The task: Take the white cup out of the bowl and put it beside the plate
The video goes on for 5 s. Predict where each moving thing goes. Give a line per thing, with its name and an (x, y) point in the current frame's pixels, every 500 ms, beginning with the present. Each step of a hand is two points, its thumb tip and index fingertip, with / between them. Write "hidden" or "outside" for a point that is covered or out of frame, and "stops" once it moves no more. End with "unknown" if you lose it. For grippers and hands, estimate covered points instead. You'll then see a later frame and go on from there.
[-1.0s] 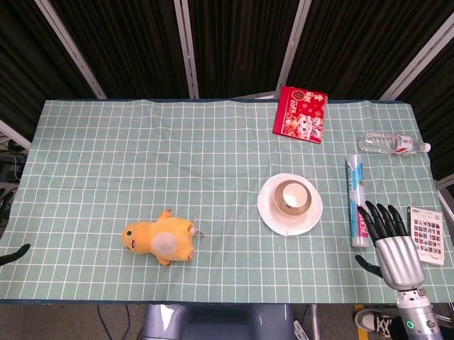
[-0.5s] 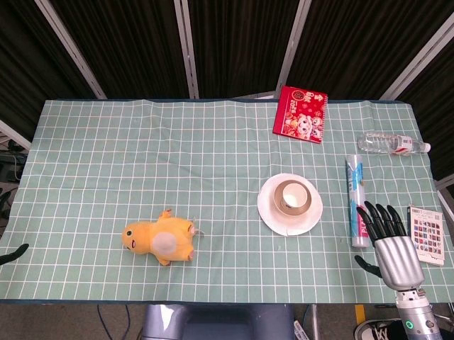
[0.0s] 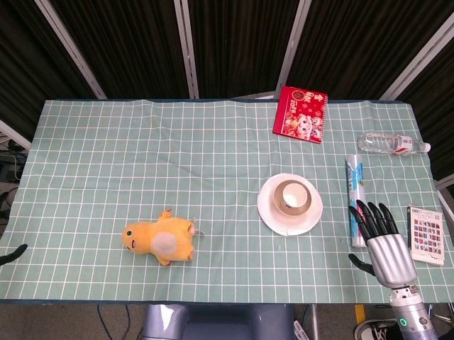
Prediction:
white paper cup: (294, 196) (294, 196) (294, 196) (294, 196) (294, 196) (292, 195) (299, 191) (343, 191) (333, 200) (335, 203) (338, 205)
right robot hand: (350, 255)/(350, 208) (311, 226)/(307, 205) (297, 211)/(294, 196) (299, 208)/(297, 198) (298, 209)/(297, 200) (295, 208)/(295, 204) (303, 204)/(303, 200) (344, 205)/(345, 201) (334, 214)/(335, 210) (335, 215)/(336, 212) (339, 220)/(337, 203)

